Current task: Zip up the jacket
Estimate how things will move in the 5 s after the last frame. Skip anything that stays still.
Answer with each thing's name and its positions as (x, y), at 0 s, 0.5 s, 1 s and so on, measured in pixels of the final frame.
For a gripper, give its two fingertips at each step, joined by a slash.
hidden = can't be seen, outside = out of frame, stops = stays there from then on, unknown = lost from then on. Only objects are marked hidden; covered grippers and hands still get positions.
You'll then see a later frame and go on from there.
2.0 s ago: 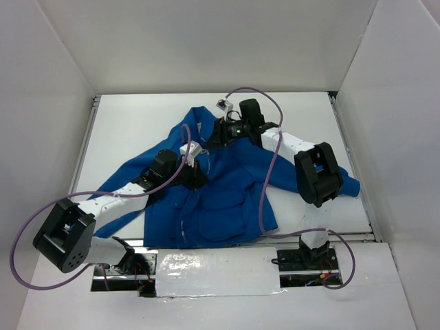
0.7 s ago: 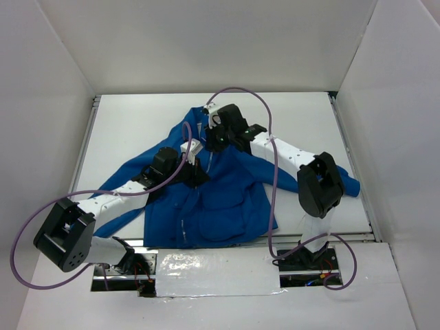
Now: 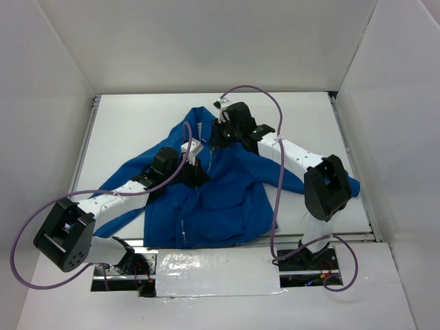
robot's right gripper: (210, 143)/(214, 142) (210, 137)/(218, 135) (213, 146)/(220, 148) (209, 145)/(215, 148) (208, 146)/(211, 149) (212, 144)/(215, 147) (213, 143)/(214, 145) (214, 147)/(215, 150) (214, 148)/(215, 149) (215, 152)/(216, 153) (216, 154)/(216, 154)

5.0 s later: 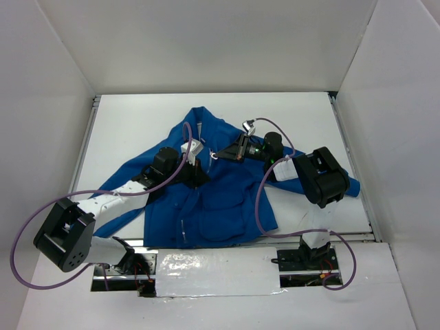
robot's left gripper: (209, 178)/(210, 178) (209, 177)/(210, 178) (208, 177)/(209, 178) (207, 178)/(208, 179) (208, 182)/(209, 182) (202, 186)/(217, 193) (187, 156)/(207, 153) (193, 164)/(208, 158) (199, 167)/(199, 167) (204, 135)/(204, 135) (209, 163)/(209, 163)
robot's right gripper: (216, 154)/(216, 154) (214, 147)/(214, 147) (215, 137)/(215, 137) (216, 136)/(216, 136) (218, 116)/(218, 116) (210, 153)/(215, 155) (210, 165)/(214, 167) (218, 165)/(222, 166) (217, 168)/(221, 169) (218, 165)/(222, 163) (225, 163)/(230, 161)

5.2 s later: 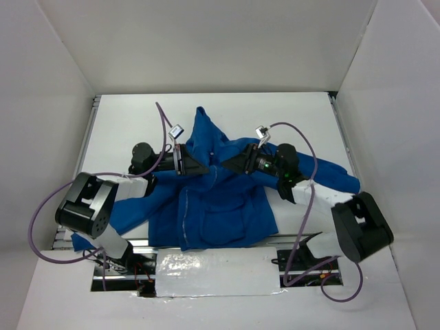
robot's left gripper: (209, 169)/(209, 169) (207, 180)/(207, 180) (207, 190)/(207, 190) (195, 187)/(200, 191) (194, 186)/(207, 190) (189, 157)/(207, 156) (198, 149)/(212, 148) (188, 156)/(206, 154) (189, 158)/(208, 156) (203, 150)/(204, 150) (197, 112)/(197, 112)
robot's right gripper: (221, 162)/(228, 162) (215, 159)/(223, 160) (211, 173)/(211, 173) (224, 165)/(224, 165) (231, 191)/(231, 191) (225, 178)/(237, 178) (228, 169)/(245, 171) (229, 170)/(246, 171) (228, 171)/(245, 172) (230, 170)/(247, 171) (234, 165)/(249, 165)

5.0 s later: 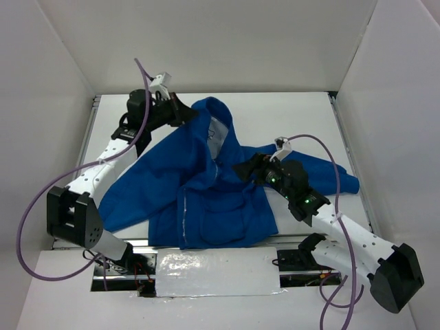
blue fleece jacket: (216, 181) (217, 183) (220, 180) (224, 181) (226, 185) (226, 184) (228, 184) (228, 184) (229, 187) stops
robot's left gripper: (197, 113)/(197, 113) (201, 118)/(201, 118) (200, 122)/(200, 122) (200, 123)/(200, 124) (205, 130)/(205, 130) (206, 126)/(206, 126) (212, 128)/(212, 128) (212, 128)/(212, 128) (202, 117)/(210, 113) (222, 149)/(233, 154) (223, 165)/(236, 173)
robot's right gripper: (234, 165)/(249, 166) (227, 147)/(245, 148) (233, 137)/(233, 137) (261, 121)/(261, 121) (268, 151)/(269, 152) (255, 153)/(267, 150) (228, 173)/(238, 169) (211, 168)/(215, 164) (224, 154)/(224, 153) (229, 147)/(230, 147) (230, 147)/(231, 147)

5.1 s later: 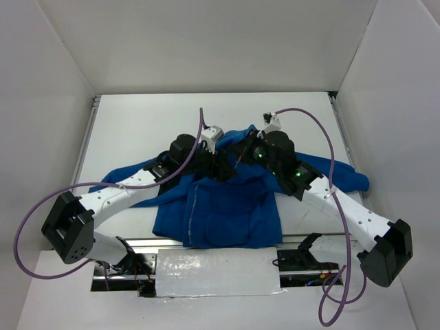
robot's left gripper: (225, 164)/(238, 172) (235, 167)/(235, 168) (229, 178)/(230, 179) (229, 173)/(229, 174) (231, 173)/(231, 174) (230, 173)/(230, 173) (229, 172)/(230, 173) (229, 172)/(229, 173) (228, 169)/(228, 170) (227, 171)/(227, 172) (226, 165)/(226, 166)
robot's right gripper: (230, 148)/(231, 148) (228, 145)/(236, 147) (242, 161)/(249, 158) (238, 177)/(240, 173) (230, 183)/(231, 179) (228, 178)/(228, 174) (230, 176)/(230, 174) (231, 174)/(231, 174) (232, 171)/(232, 171) (233, 169)/(233, 169) (234, 149)/(234, 149)

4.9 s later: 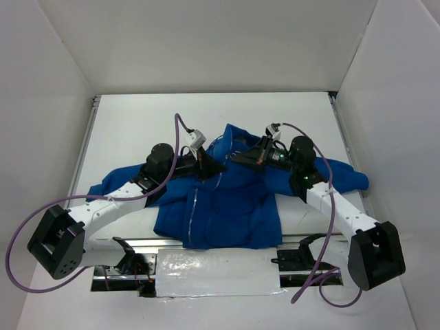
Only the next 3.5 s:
blue fleece jacket: (227, 188) (228, 186) (229, 175) (231, 157) (233, 161) stops
robot's left gripper: (226, 166)/(227, 167) (224, 163)/(224, 164) (220, 125)/(221, 126) (212, 133)/(217, 133) (188, 142)/(207, 140) (159, 133)/(181, 128) (91, 157)/(118, 142) (76, 179)/(103, 163)
robot's right gripper: (232, 156)/(232, 156) (244, 129)/(244, 129) (234, 72)/(234, 72) (231, 82)/(231, 82) (227, 77)/(232, 82) (250, 84)/(267, 94) (302, 160)/(325, 161) (314, 188)/(340, 191)

